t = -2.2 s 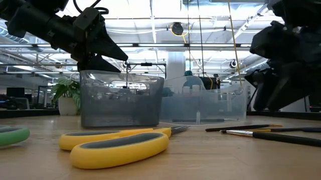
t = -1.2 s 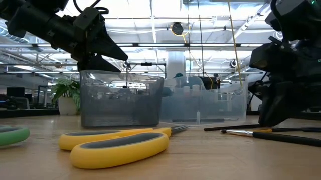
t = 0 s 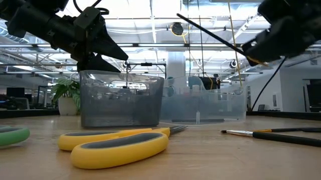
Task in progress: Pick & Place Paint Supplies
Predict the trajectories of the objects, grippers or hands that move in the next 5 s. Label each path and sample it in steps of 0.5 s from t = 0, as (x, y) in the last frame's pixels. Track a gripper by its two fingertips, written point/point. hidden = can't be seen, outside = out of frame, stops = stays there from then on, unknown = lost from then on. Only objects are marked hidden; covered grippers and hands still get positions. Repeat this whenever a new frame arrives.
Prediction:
gray plastic bin: (121, 99) (121, 99) (121, 99) (121, 99) (121, 99) (126, 99) (132, 100) (134, 100) stops
clear plastic caddy: (202, 102) (202, 102) (202, 102) (203, 103) (206, 103) (208, 103) (211, 103) (212, 102) stops
black paintbrush with gold ferrule: (224, 41) (213, 74) (203, 107) (201, 120) (203, 120) (206, 120) (209, 120) (210, 120) stops
robot's left gripper: (122, 72)/(129, 56) (122, 72)/(129, 57) (124, 68)/(131, 50) (115, 72)/(113, 44) (79, 71)/(52, 37) (87, 102)/(73, 84) (101, 102)/(95, 87) (101, 102)/(97, 86) (103, 88)/(97, 67) (104, 78)/(97, 54) (102, 72)/(93, 46)
robot's right gripper: (244, 58)/(244, 58) (216, 77)/(216, 77) (215, 86)/(213, 87) (235, 44)/(225, 49) (262, 47)/(249, 53) (267, 59)/(254, 64) (260, 102)/(253, 102) (248, 123)/(244, 121) (257, 109)/(250, 110) (286, 89)/(273, 91) outside/(317, 77)

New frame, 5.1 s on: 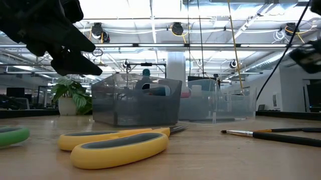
black-handled paintbrush: (315, 130) (315, 131) (314, 131) (313, 131) (312, 130) (312, 130) (309, 129) (297, 103) (266, 72) (233, 59) (222, 92)
thin paintbrush with gold ferrule: (290, 129) (290, 129) (290, 129) (291, 129) (291, 129) (291, 129) (275, 126) (266, 124) stops
robot's left gripper: (102, 71)/(93, 46) (106, 71)/(99, 48) (108, 73)/(104, 50) stops
robot's right gripper: outside outside outside outside outside outside outside outside (272, 76)/(272, 76) (234, 80)/(234, 80) (229, 86)/(228, 86)

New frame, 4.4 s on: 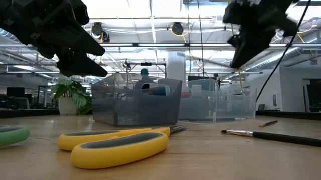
gray plastic bin: (136, 100) (136, 100) (136, 100) (136, 100) (135, 100) (130, 100) (124, 100) stops
clear plastic caddy: (214, 102) (214, 102) (214, 102) (214, 102) (212, 102) (207, 102) (203, 102) stops
black paintbrush with gold ferrule: (212, 120) (212, 120) (212, 120) (212, 120) (209, 120) (205, 120) (201, 120) stops
black-handled paintbrush: (235, 52) (224, 85) (213, 119) (213, 119) (211, 119) (206, 119) (202, 120) stops
thin paintbrush with gold ferrule: (268, 123) (268, 123) (268, 123) (268, 123) (268, 123) (276, 124) (291, 126) (303, 127) (306, 120) (292, 92) (251, 61)
robot's right gripper: (232, 73)/(232, 73) (230, 87)/(230, 87) (232, 78)/(227, 78) (260, 75)/(247, 77) (274, 127)/(261, 123) (280, 137)/(267, 132) (316, 146)/(296, 142) (320, 149)/(318, 149) (315, 150)/(315, 150) (273, 94)/(273, 94) (222, 41)/(222, 41)

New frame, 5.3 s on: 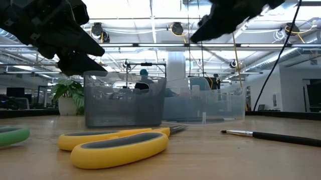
gray plastic bin: (124, 100) (124, 100) (124, 100) (128, 99) (135, 100) stops
clear plastic caddy: (203, 102) (203, 102) (203, 102) (205, 102) (209, 102) (211, 102) (214, 102) stops
black paintbrush with gold ferrule: (201, 120) (201, 120) (201, 120) (202, 120) (207, 120) (208, 120) (212, 120) stops
black-handled paintbrush: (202, 120) (202, 120) (202, 120) (204, 120) (208, 120) (210, 119) (213, 119) stops
thin paintbrush with gold ferrule: (210, 52) (204, 83) (199, 113) (200, 120) (204, 120) (206, 119) (209, 119) stops
black paintbrush with silver ferrule: (277, 138) (277, 138) (277, 138) (277, 138) (277, 138) (276, 138) (271, 137) (271, 126) (255, 57) (230, 62) (226, 111)
robot's left gripper: (109, 72)/(103, 51) (109, 72)/(103, 51) (82, 61)/(52, 29) (81, 90)/(77, 76) (98, 87)/(103, 73) (99, 86)/(105, 70) (100, 85)/(104, 66) stops
robot's right gripper: (189, 46)/(189, 46) (186, 82)/(185, 82) (198, 38)/(192, 42) outside outside/(276, 16) (250, 151)/(242, 144) (251, 163)/(247, 159) (252, 149)/(251, 149) (220, 11)/(220, 11) (198, 65)/(198, 65) (202, 76)/(199, 75)

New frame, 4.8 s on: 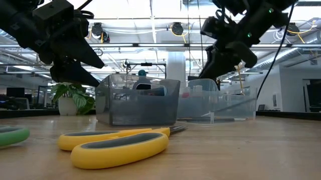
black paintbrush with silver ferrule: (228, 107) (222, 118) (222, 118) (222, 118) (222, 118) (227, 118) stops
robot's left gripper: (100, 84)/(103, 64) (100, 84)/(103, 64) (100, 84)/(104, 64) (100, 84)/(104, 64) (100, 84)/(104, 64) (117, 59)/(122, 26) (120, 32)/outside outside (203, 53)/(238, 17) (230, 89)/(275, 73) (277, 79)/outside
robot's right gripper: (199, 85)/(198, 84) (248, 10)/(236, 19) outside outside outside outside outside outside outside outside outside

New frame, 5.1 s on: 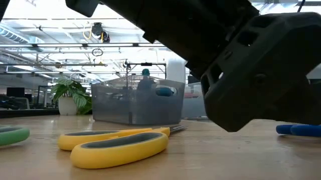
blue-handled scissors: (308, 130) (308, 131) (308, 132) (308, 132) (306, 132) (294, 67) (210, 18) (152, 32) (133, 75) (133, 112) (134, 113)
robot's left gripper: (276, 78)/outside (310, 101)/outside (280, 103)/outside (289, 114)/(319, 140) (298, 146)/(302, 150) (317, 77)/outside outside (116, 45)/(115, 45) (113, 70)/(111, 71) (123, 68)/(115, 69) (83, 53)/(73, 37)
robot's right gripper: outside outside outside outside outside outside (307, 20)/(307, 20) (284, 1)/(284, 1) (269, 10)/(269, 10) stops

